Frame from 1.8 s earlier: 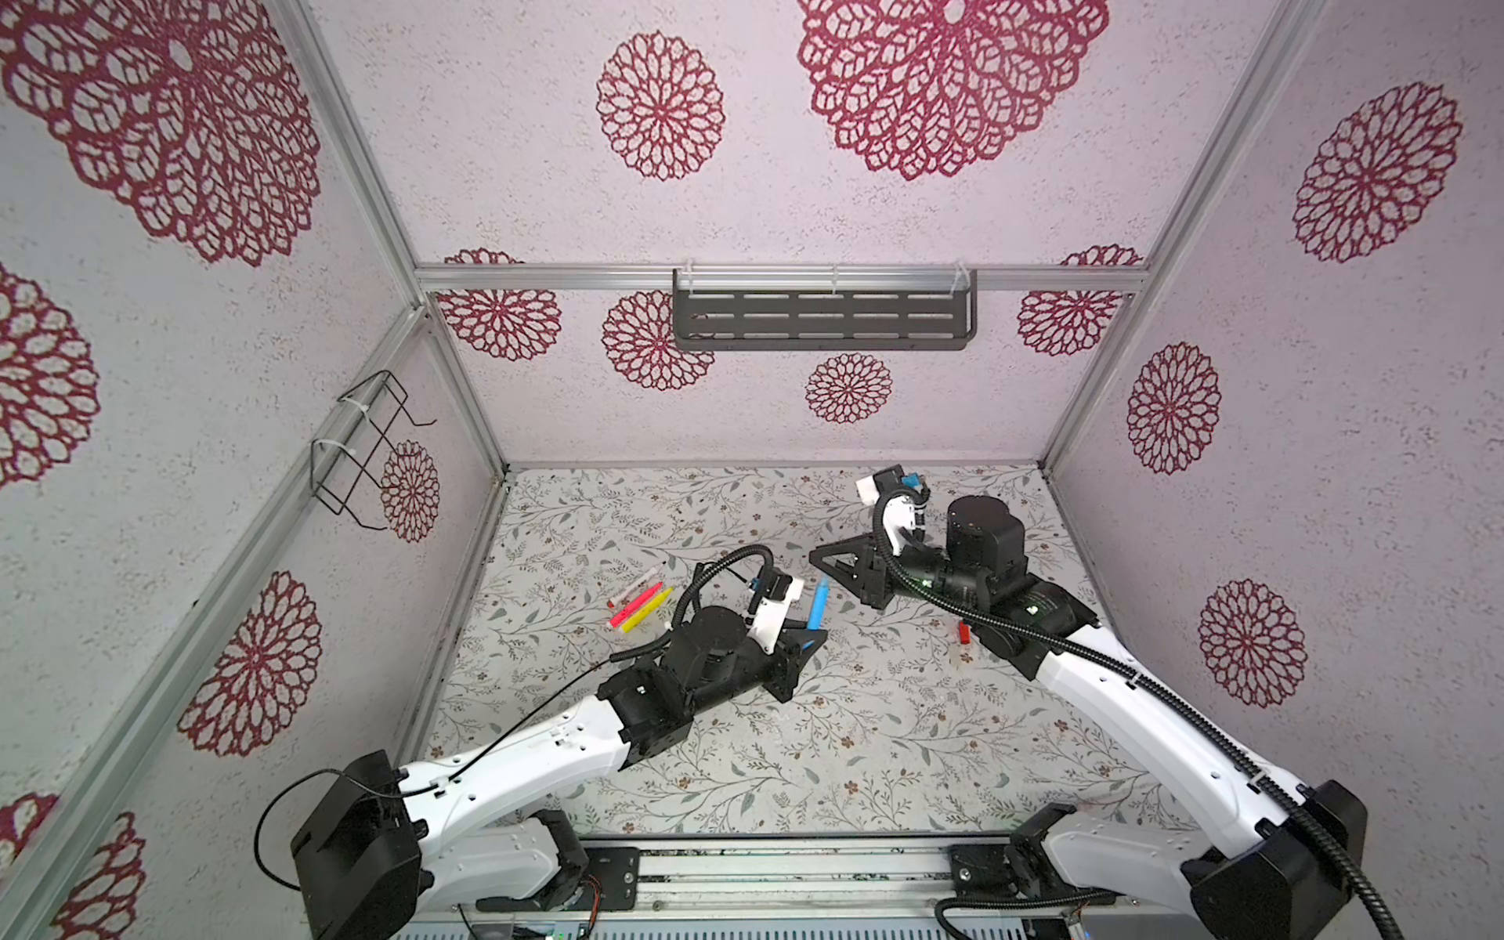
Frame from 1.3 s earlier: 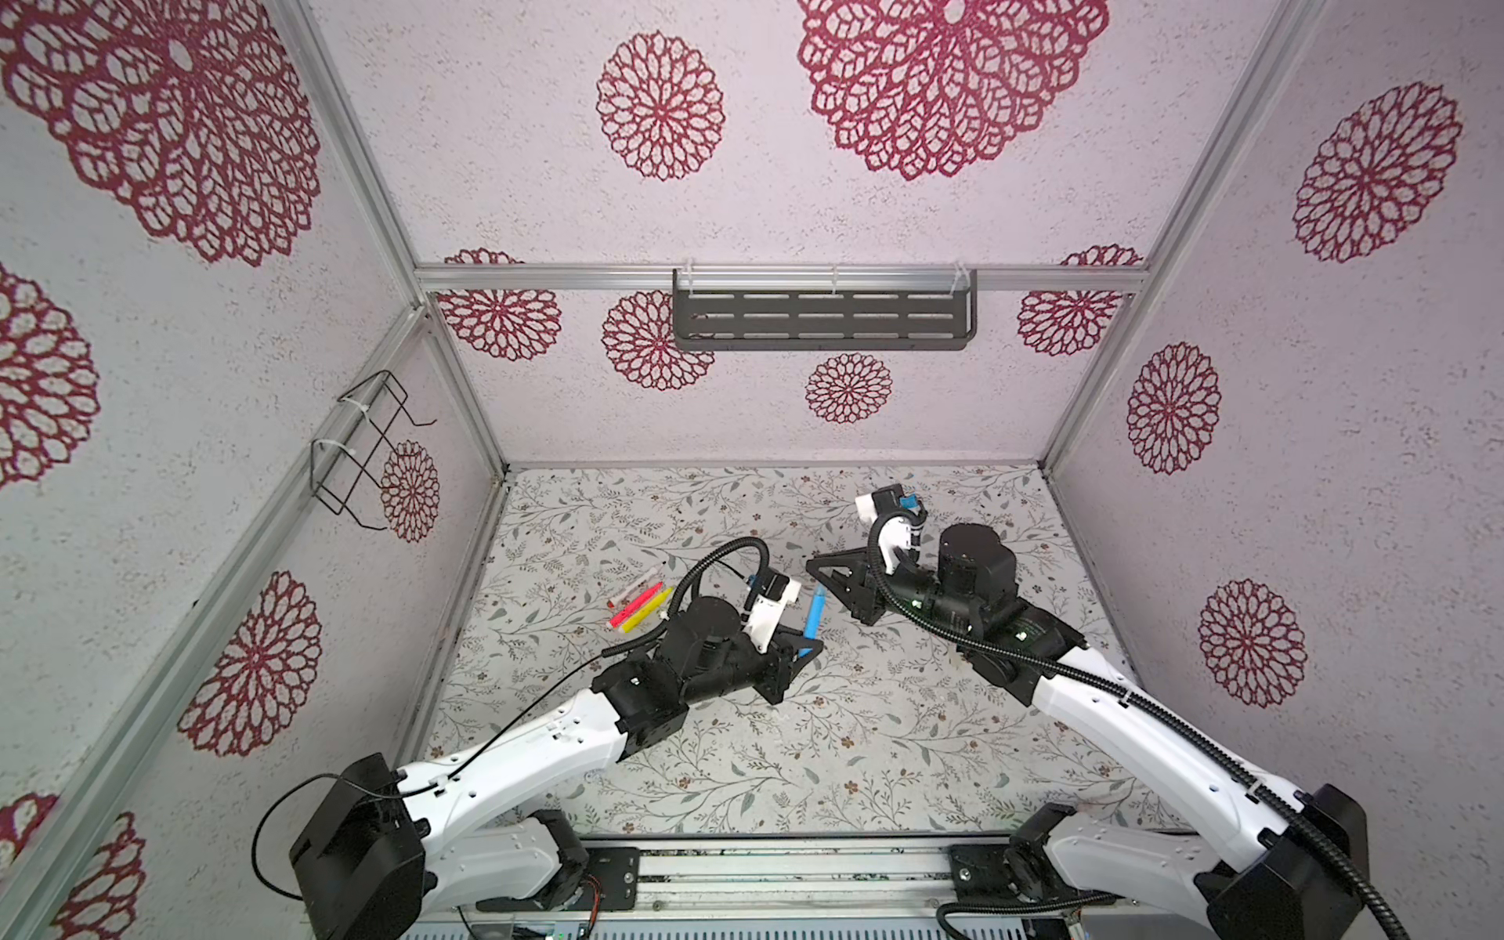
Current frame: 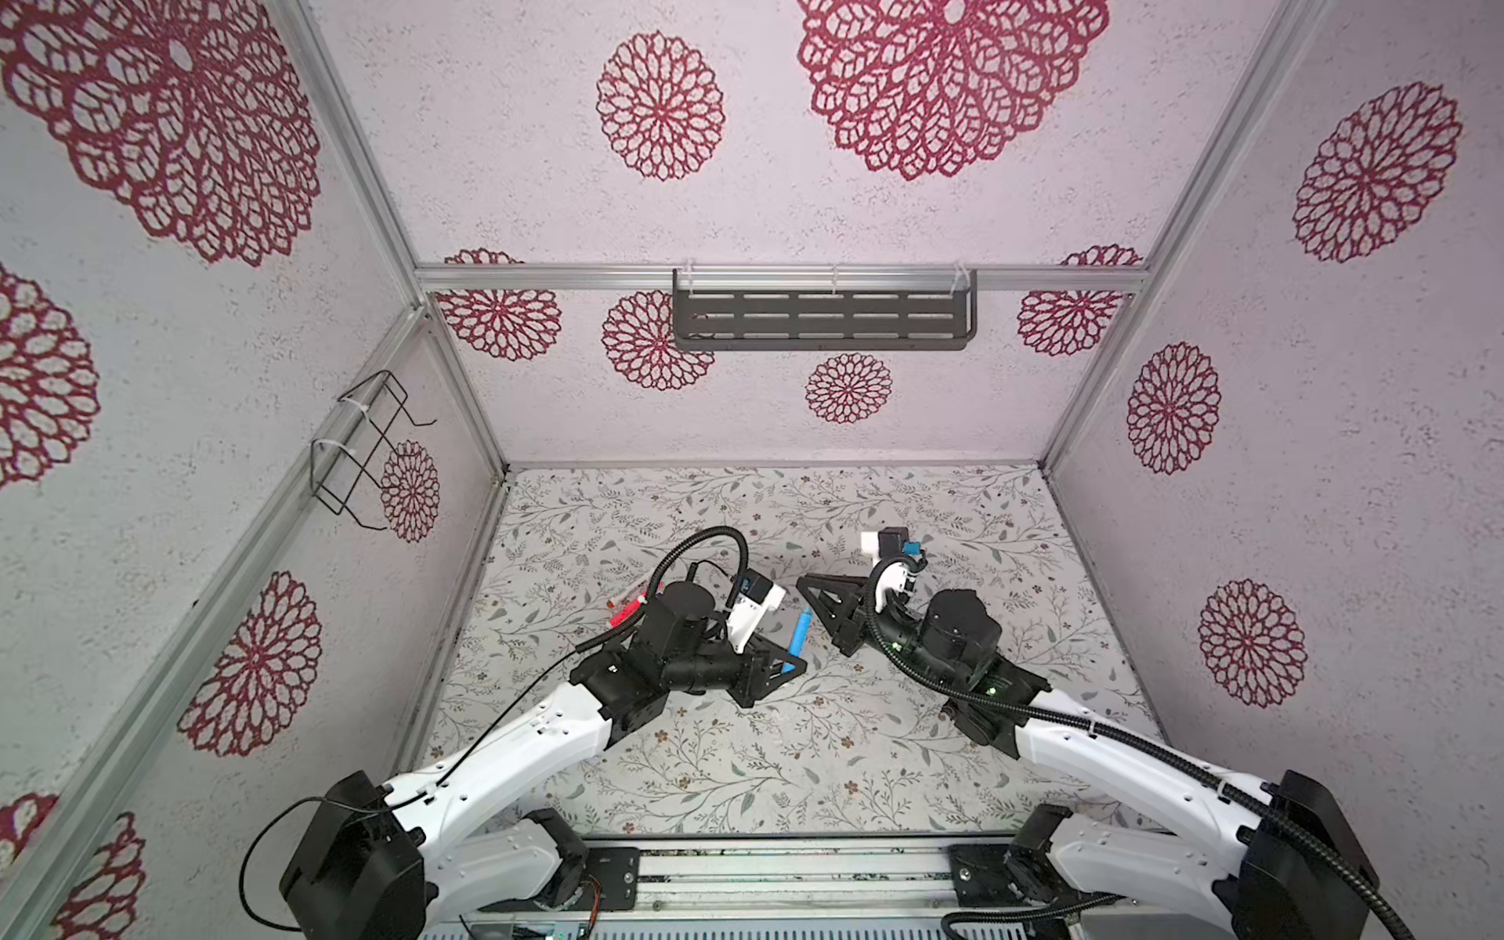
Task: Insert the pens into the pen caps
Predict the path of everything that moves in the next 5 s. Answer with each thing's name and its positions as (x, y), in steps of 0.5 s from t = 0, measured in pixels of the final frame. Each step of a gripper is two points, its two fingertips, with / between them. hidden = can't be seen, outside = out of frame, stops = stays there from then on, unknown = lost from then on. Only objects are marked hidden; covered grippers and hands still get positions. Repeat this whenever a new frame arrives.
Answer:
blue pen: (799, 637) (791, 635) (782, 630) (776, 615) (773, 595) (772, 579) (777, 576) (781, 573) (802, 561) (824, 555) (837, 558)
robot's left gripper: (796, 654)/(802, 658) (788, 653)/(794, 657) (782, 651)/(788, 655) (771, 591)/(779, 595) (774, 588)/(781, 592) (782, 594)/(789, 599) (785, 596)/(792, 600) (787, 594)/(794, 598) (742, 605)/(773, 616) (681, 623)/(716, 624) (665, 634)/(700, 632)
robot's right gripper: (795, 595)/(800, 591) (789, 597)/(795, 595) (781, 594)/(786, 591) (785, 618)/(802, 606) (784, 567)/(800, 556) (766, 571)/(776, 564) (766, 575)/(775, 569) (769, 576)/(773, 573) (790, 548)/(797, 547) (820, 544)/(827, 544) (836, 546)/(843, 546)

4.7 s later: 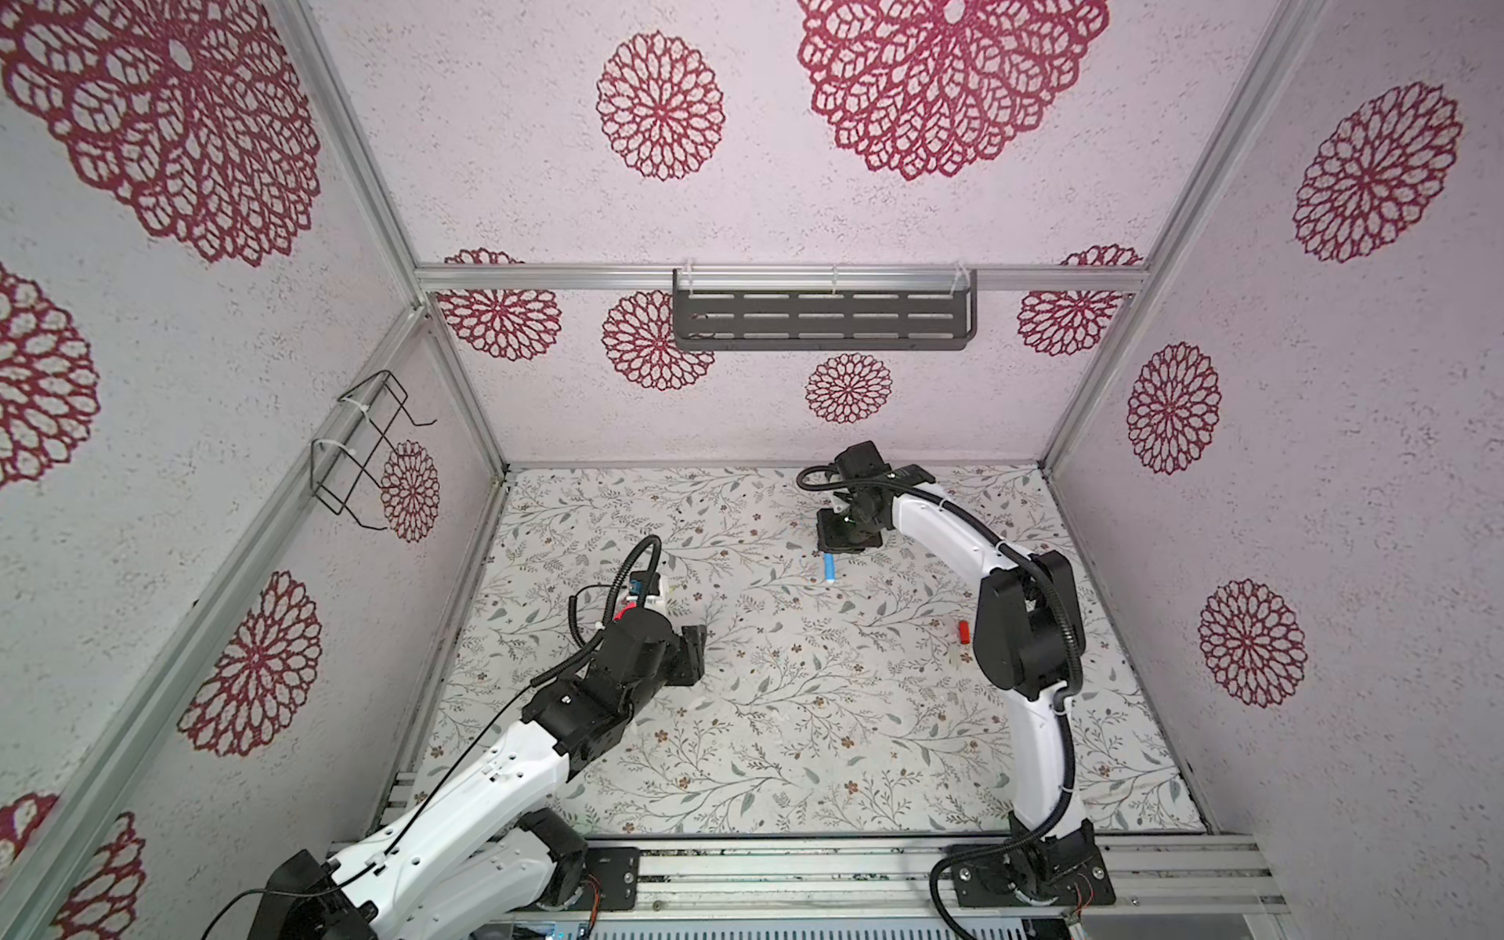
robot's left gripper: (669, 632)/(704, 631) (663, 636)/(698, 633) (658, 639)/(695, 636) (654, 642)/(691, 639) (643, 623)/(678, 617) (638, 610)/(669, 603) (636, 608)/(665, 603) (636, 613)/(662, 607) (635, 607)/(661, 602) (639, 609)/(662, 605) (649, 620)/(672, 616)
robot's right gripper: (824, 544)/(831, 544) (837, 550)/(844, 550) (833, 544)/(844, 544) (835, 545)/(849, 545) (851, 520)/(870, 520) (862, 531)/(910, 525) (870, 550)/(921, 543) stops

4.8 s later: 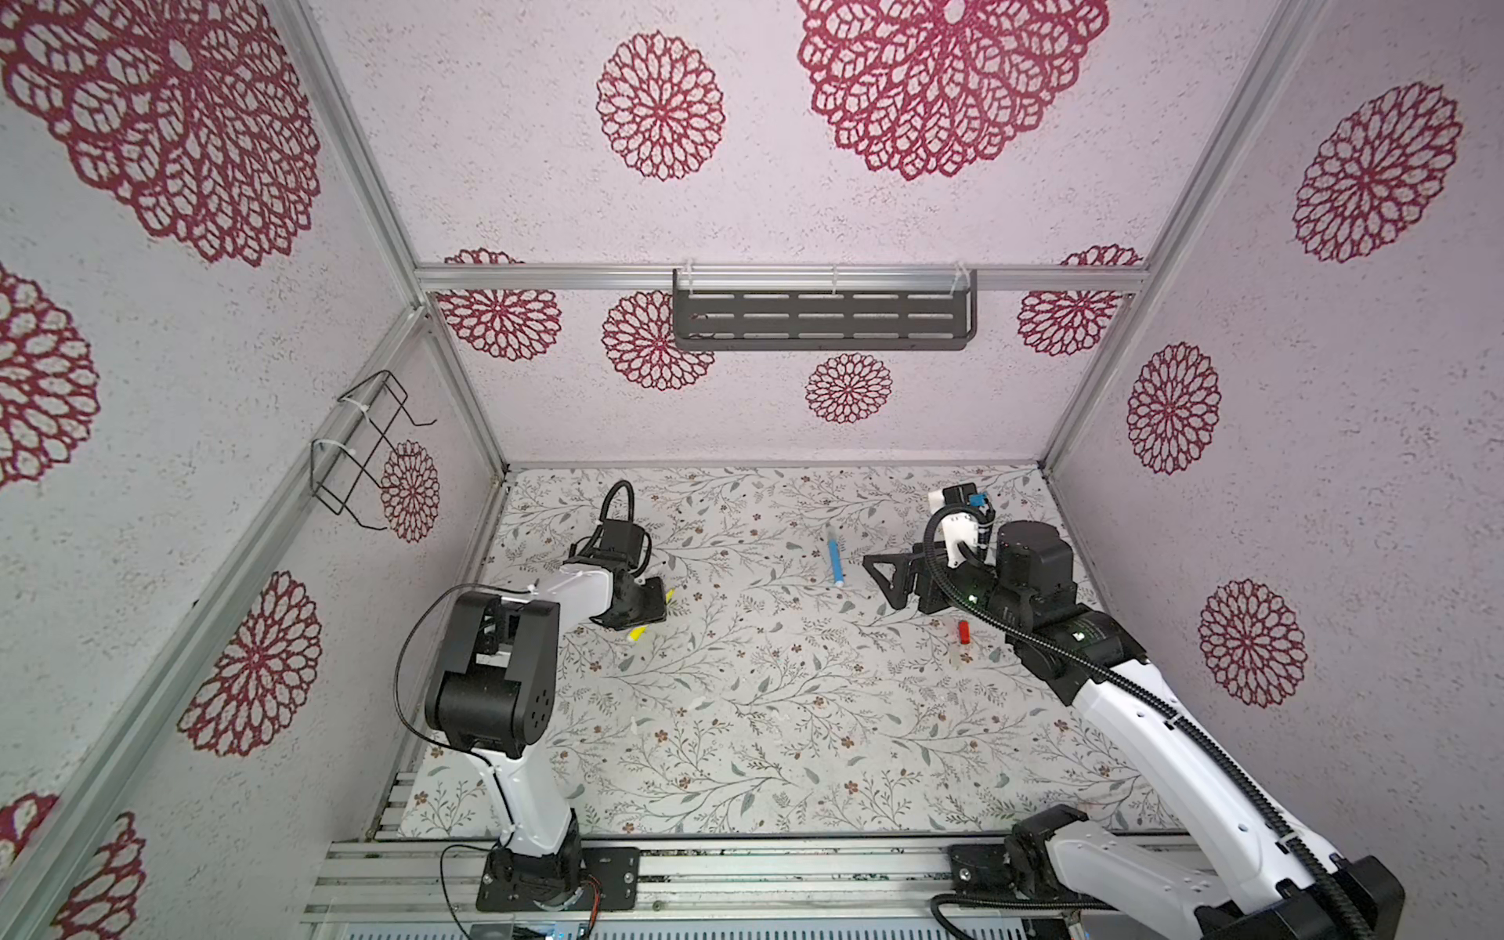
yellow pen: (651, 618) (665, 620) (666, 622) (669, 623) (695, 620) (721, 618) (746, 616) (764, 618) (774, 623) stops
robot's left gripper: (642, 617)/(665, 612) (661, 625)/(684, 622) (661, 630)/(681, 628) (665, 631)/(673, 630) (678, 639)/(686, 639) (708, 639)/(716, 639) (745, 629)/(752, 630) (761, 633)/(768, 634) (769, 636)/(776, 638) (774, 639)/(781, 641) (780, 636)/(799, 641)
robot's right gripper: (867, 560)/(913, 548) (870, 563)/(917, 551) (871, 570)/(917, 557) (871, 570)/(918, 557) (871, 573)/(919, 562) (842, 595)/(880, 590) (786, 629)/(815, 623) (772, 613)/(794, 610) (767, 610)/(781, 610) stops

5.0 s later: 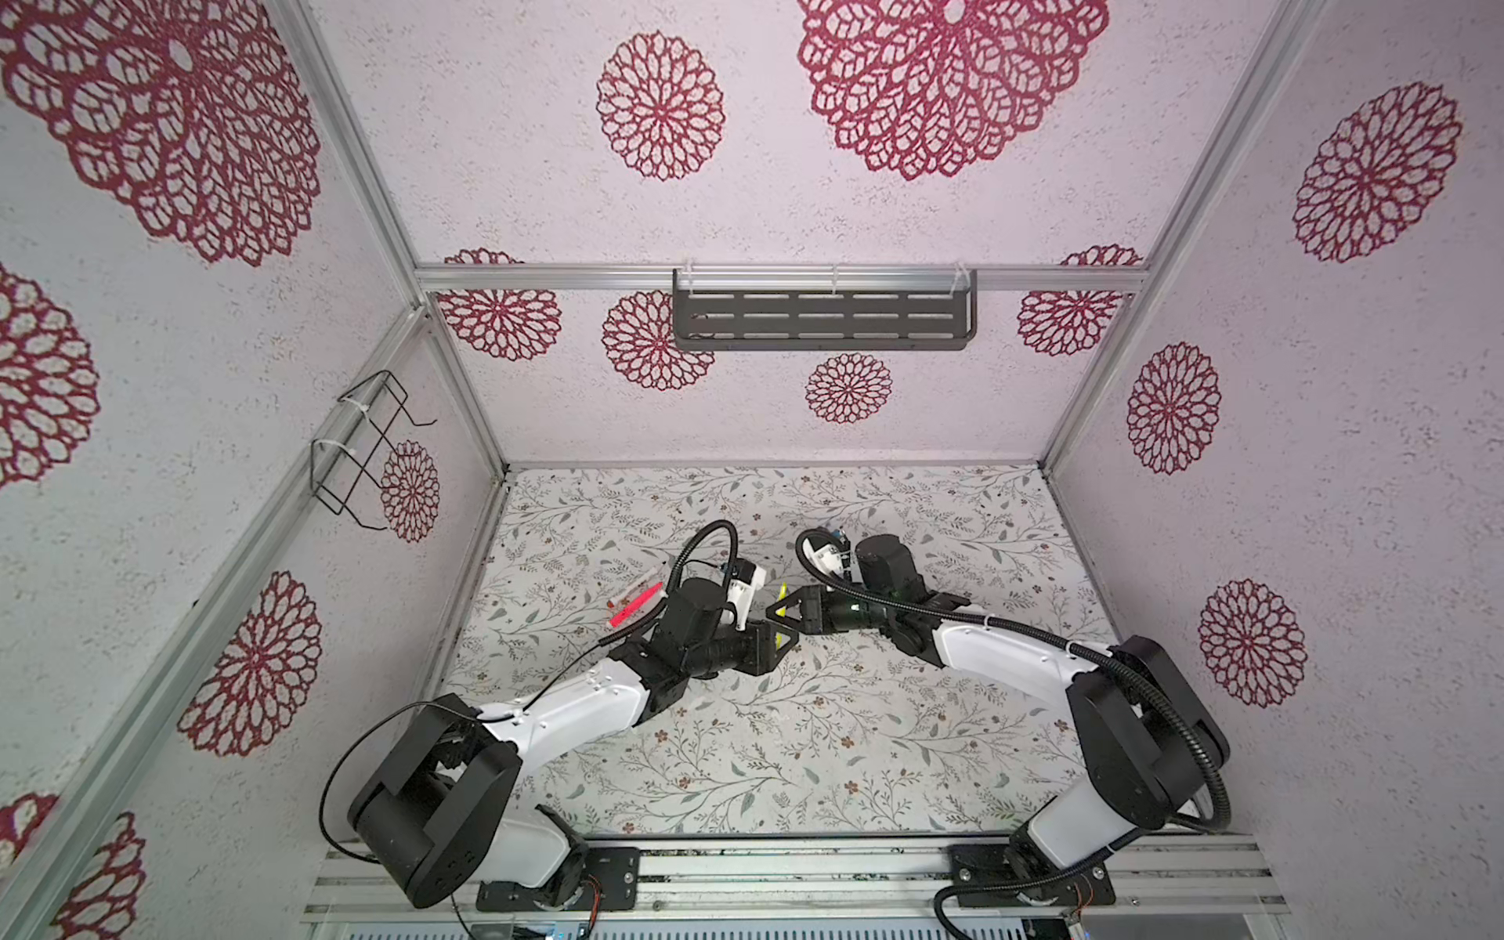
robot's right gripper: (768, 612)/(773, 612) (768, 612)/(773, 612) (775, 606)/(798, 605) (871, 592)/(911, 600) (920, 618)/(961, 630) (942, 630)/(973, 639) (943, 647)/(968, 653) (944, 653)/(964, 658) (946, 654)/(956, 655) (923, 653)/(931, 654) (893, 571)/(899, 571)

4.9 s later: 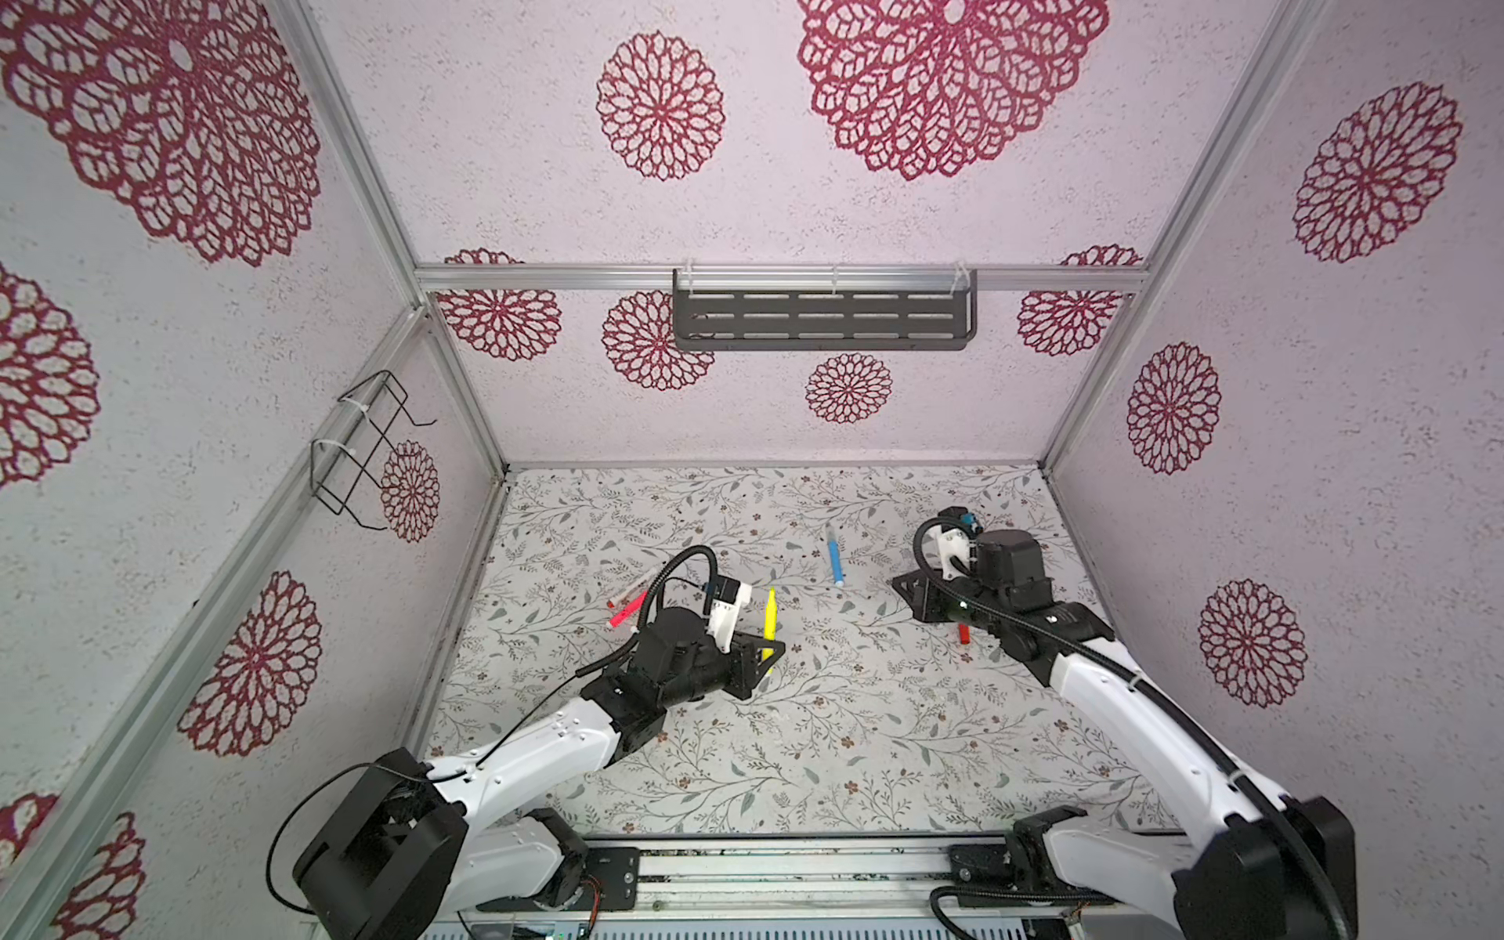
yellow pen: (771, 620) (808, 623) (846, 625) (854, 624) (855, 623) (855, 620) (854, 624) (850, 623) (846, 619) stops
robot's left gripper: (777, 646)/(784, 649) (835, 650)/(841, 655) (858, 649)/(864, 655) (864, 643)/(871, 648) (864, 646)/(870, 651) (863, 643)/(869, 649) (860, 643)/(867, 648) (858, 639)/(865, 645) (856, 632)/(863, 638) stops
robot's right gripper: (895, 583)/(903, 583) (882, 555)/(886, 553) (870, 555)/(873, 552) (863, 559)/(866, 557) (861, 560)/(864, 558) (860, 561)/(863, 559) (854, 569)/(857, 567) (852, 580)/(854, 576) (846, 591)/(851, 579) (850, 580)/(863, 558) (842, 558)/(856, 544)

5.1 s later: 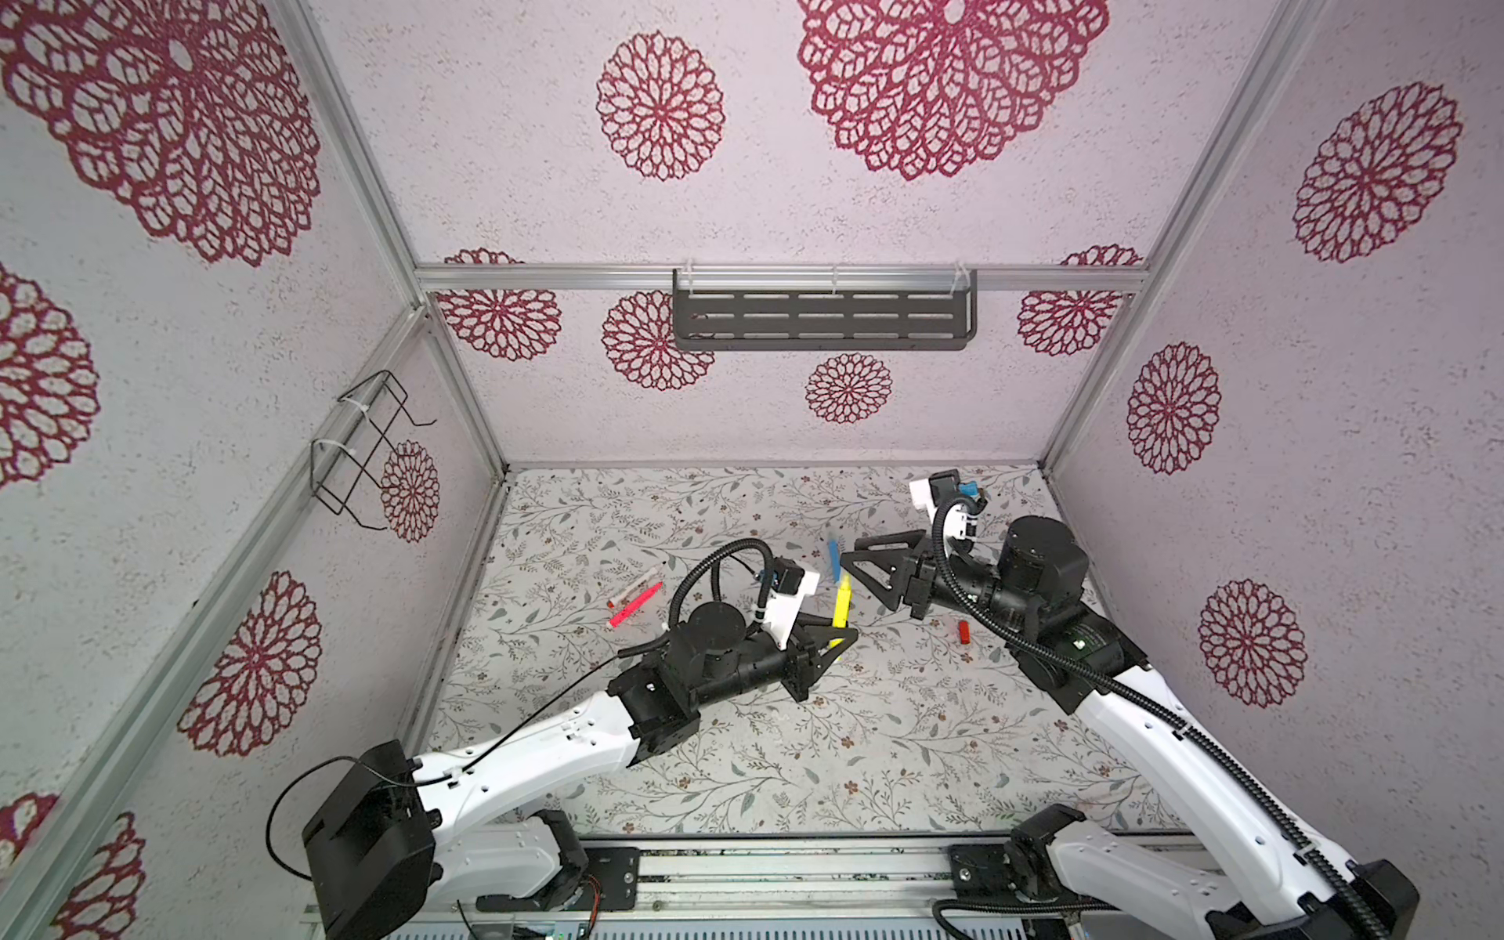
yellow pen: (839, 613) (841, 616) (835, 625) (826, 631) (811, 634) (797, 637) (789, 654) (783, 658) (779, 658) (778, 656) (776, 641)
clear pen cap: (846, 578) (846, 583) (842, 590) (833, 595) (818, 599) (802, 600) (797, 612) (793, 614) (788, 611) (787, 609) (787, 590)
robot's left gripper: (850, 629)/(857, 636) (850, 632)/(857, 639) (846, 638)/(854, 644) (829, 642)/(836, 648) (813, 647)/(820, 653) (800, 646)/(806, 651) (792, 660)/(798, 665) (789, 659)/(795, 664) stops
robot's right gripper: (841, 559)/(854, 545) (837, 566)/(843, 559) (836, 575)/(840, 571) (825, 587)/(829, 583) (806, 597)/(811, 593) (791, 599)/(796, 595) (789, 615)/(794, 611) (784, 614)/(789, 611) (779, 614)/(785, 611) (779, 613)/(784, 610) (784, 602)/(790, 599)

